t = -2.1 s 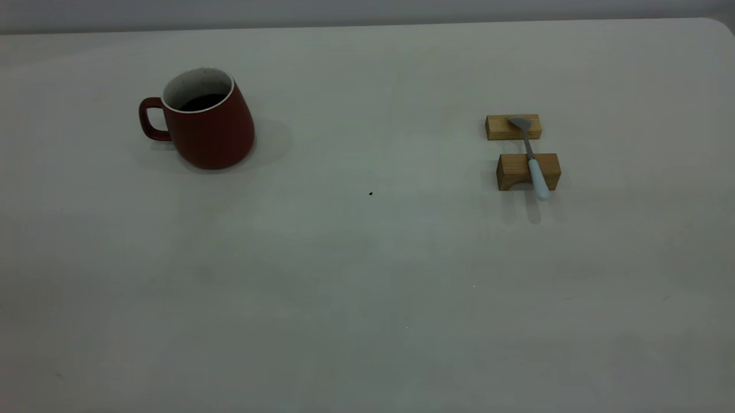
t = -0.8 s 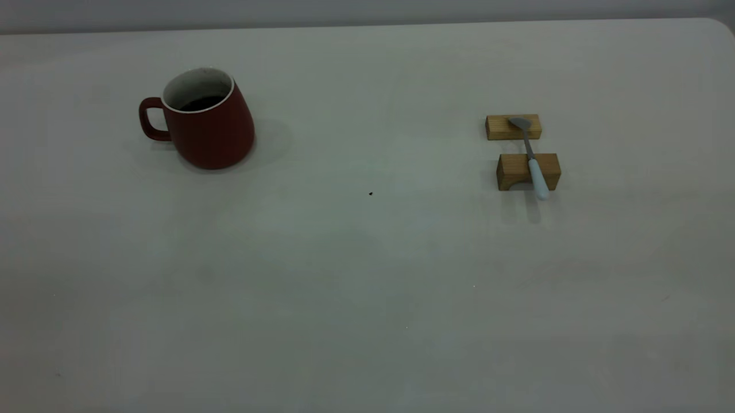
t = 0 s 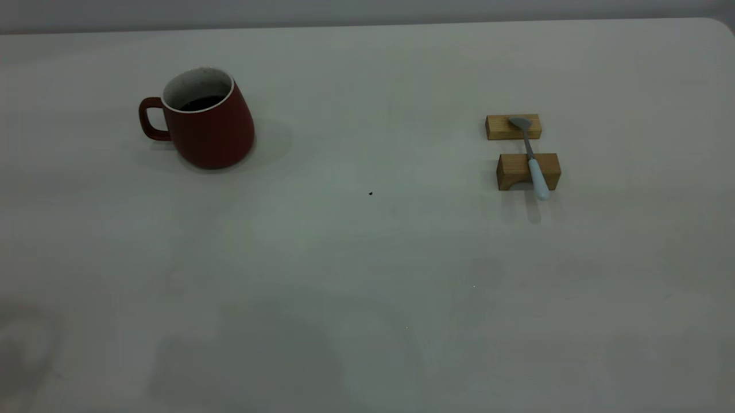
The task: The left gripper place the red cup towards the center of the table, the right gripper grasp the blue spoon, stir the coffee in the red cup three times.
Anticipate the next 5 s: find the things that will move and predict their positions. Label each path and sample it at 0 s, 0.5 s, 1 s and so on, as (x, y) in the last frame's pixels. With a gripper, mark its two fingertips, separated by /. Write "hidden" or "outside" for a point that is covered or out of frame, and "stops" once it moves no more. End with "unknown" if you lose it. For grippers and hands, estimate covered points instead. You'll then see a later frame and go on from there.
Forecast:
red cup: (203, 118) (203, 118) (203, 118) (203, 118) (207, 117) (224, 118) (286, 126) (336, 135) (342, 137) stops
robot's left gripper: outside outside (53, 67)/(71, 90) (134, 95)/(132, 121) (162, 97)/(156, 123) (184, 97)/(178, 124) (253, 113)/(246, 142) (307, 138)/(303, 168) (288, 65)/(284, 96) outside outside

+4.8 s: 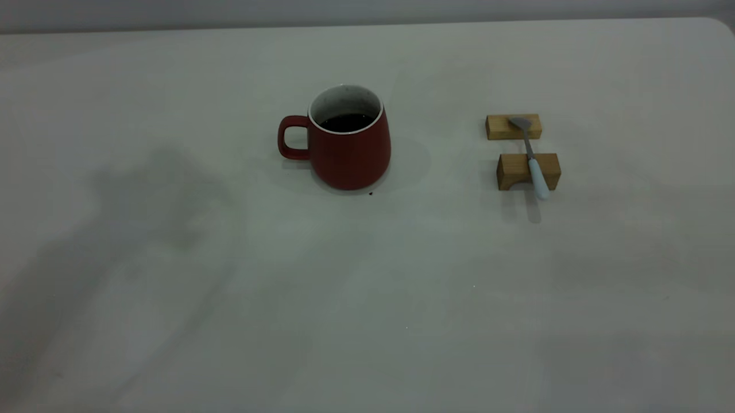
robot's right gripper: outside outside outside outside outside outside outside (568, 134)/(623, 139) (510, 149)/(561, 150) (514, 176)/(564, 175) (508, 205)/(556, 205)

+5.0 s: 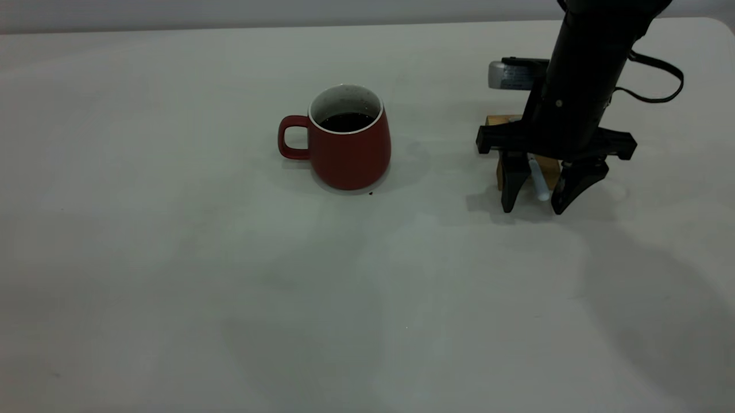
blue-handled spoon: (532, 158) (529, 156) (461, 94) (393, 32) (344, 12) (325, 38) (326, 62) (327, 87) (365, 89) (336, 80) (332, 99)
robot's right gripper: (508, 205)/(555, 206) (529, 206)/(538, 206) (492, 114)/(503, 117) (322, 13)/(328, 26) outside outside (312, 34)/(310, 40) (290, 55)/(289, 62) (329, 53)/(328, 59) (302, 39)/(302, 46) (288, 56)/(287, 64)

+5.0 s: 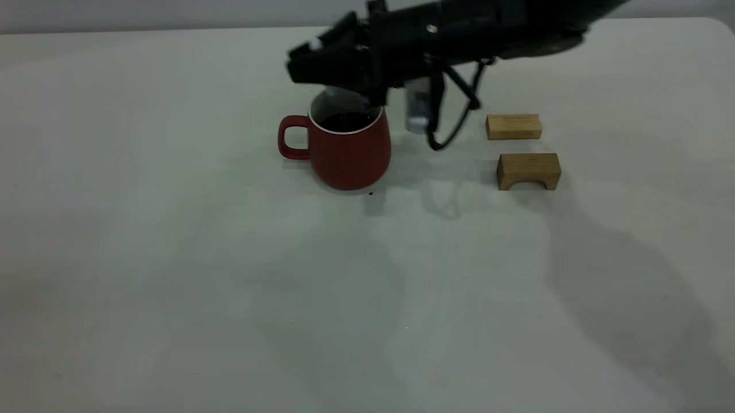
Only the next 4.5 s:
blue-handled spoon: (332, 99) (327, 103) (322, 107) stops
robot's right gripper: (293, 61)/(292, 68) (319, 55)/(317, 62) (306, 48)/(305, 62) (300, 33)/(326, 95) (478, 12)/(510, 12) outside outside outside outside outside

